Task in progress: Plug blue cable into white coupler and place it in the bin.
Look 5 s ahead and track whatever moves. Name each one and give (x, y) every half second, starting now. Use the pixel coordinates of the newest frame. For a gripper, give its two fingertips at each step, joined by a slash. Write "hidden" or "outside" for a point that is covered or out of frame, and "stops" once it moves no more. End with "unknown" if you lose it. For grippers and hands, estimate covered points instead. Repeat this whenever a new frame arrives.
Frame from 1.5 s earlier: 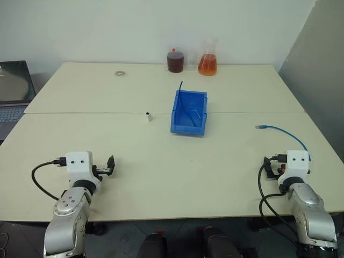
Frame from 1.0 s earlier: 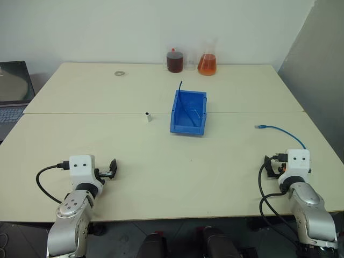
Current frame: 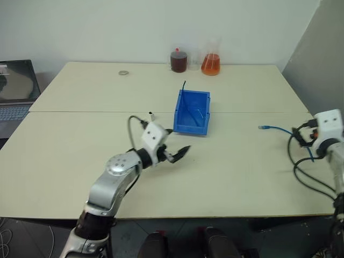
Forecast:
blue ethernet cable: (286, 134) (286, 134) (286, 134) (284, 132) (276, 134) (225, 147) (177, 137) (177, 150) (182, 154) stops
left gripper: (174, 130)/(191, 146) (189, 138)/(203, 156) (205, 147)/(216, 167) (202, 147)/(213, 168) (182, 154)/(193, 174) (149, 178)/(166, 195) (118, 184)/(141, 190) (110, 184)/(134, 189) (114, 180)/(137, 187) (121, 173)/(141, 182) (136, 163)/(149, 175)
right gripper: (292, 128)/(314, 121) (295, 139)/(316, 135) (298, 150)/(317, 149) (304, 153)/(306, 151) (296, 155)/(297, 154) (248, 154)/(250, 152) (199, 145)/(200, 144) (200, 159)/(202, 156) (203, 165)/(209, 159) (204, 165)/(216, 153) (208, 161)/(220, 148)

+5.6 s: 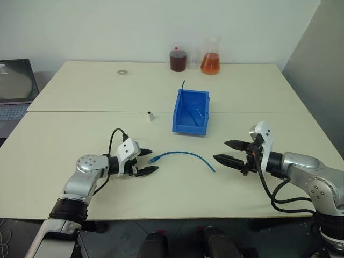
blue ethernet cable: (182, 154) (186, 149) (191, 141) (204, 116) (219, 99) (233, 92) (244, 89) (248, 88) (247, 88) (248, 89) (252, 92)
left gripper: (153, 152)/(159, 167) (158, 151)/(162, 161) (165, 147)/(168, 152) (176, 132)/(177, 134) (184, 121)/(185, 123) (189, 122)/(191, 124) (193, 126)/(194, 129) (193, 128)/(195, 132) (191, 130)/(195, 134) (175, 137)/(183, 143) (135, 133)/(152, 143)
right gripper: (213, 156)/(224, 142) (210, 147)/(221, 135) (208, 137)/(217, 127) (204, 133)/(209, 125) (197, 137)/(202, 132) (195, 132)/(198, 129) (193, 129)/(195, 126) (192, 127)/(194, 125) (192, 127)/(194, 126) (195, 128)/(197, 127) (200, 128)/(201, 126)

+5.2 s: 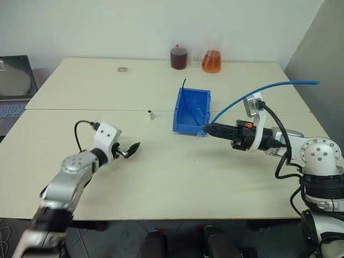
blue ethernet cable: (253, 93) (255, 91) (257, 91) (258, 92) (258, 93) (258, 93) (258, 93) (257, 93) (245, 104) (230, 129) (217, 155)
white coupler: (151, 114) (153, 114) (154, 113) (154, 113) (154, 113) (154, 113) (154, 113) (157, 130) (166, 150) (177, 159) (186, 168)
left gripper: (119, 131)/(140, 142) (134, 120)/(152, 129) (142, 112)/(159, 120) (146, 109)/(163, 118) (149, 108)/(166, 116) (152, 109)/(162, 113) (155, 110)/(160, 112) (158, 127)/(161, 130) (167, 146)/(169, 152) (177, 154)/(180, 161) (187, 161)/(189, 169)
right gripper: (202, 128)/(203, 126) (203, 125)/(204, 123) (205, 125)/(206, 123) (206, 126)/(207, 124) (206, 127)/(207, 125) (206, 127)/(207, 125) (205, 127)/(207, 125) (205, 127)/(207, 125) (198, 136)/(200, 133) (191, 150)/(192, 146) (185, 163)/(184, 159)

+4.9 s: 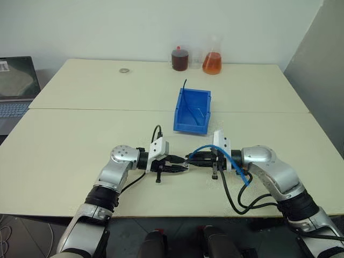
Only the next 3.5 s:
blue ethernet cable: (218, 149) (218, 158) (218, 159) (218, 160) (216, 164) (214, 134) (212, 104) (209, 82)
white coupler: (185, 167) (186, 168) (187, 168) (186, 169) (185, 169) (189, 146) (193, 124) (198, 105)
left gripper: (186, 161)/(189, 169) (187, 162)/(189, 170) (187, 162)/(189, 170) (187, 162)/(189, 170) (185, 163)/(188, 170) (171, 145)/(180, 153) (157, 126)/(173, 135) (147, 110)/(169, 117)
right gripper: (186, 162)/(185, 156) (186, 164)/(184, 159) (186, 164)/(185, 159) (186, 164)/(185, 159) (184, 167)/(183, 161) (189, 142)/(188, 137) (195, 118)/(194, 114) (200, 99)/(200, 95)

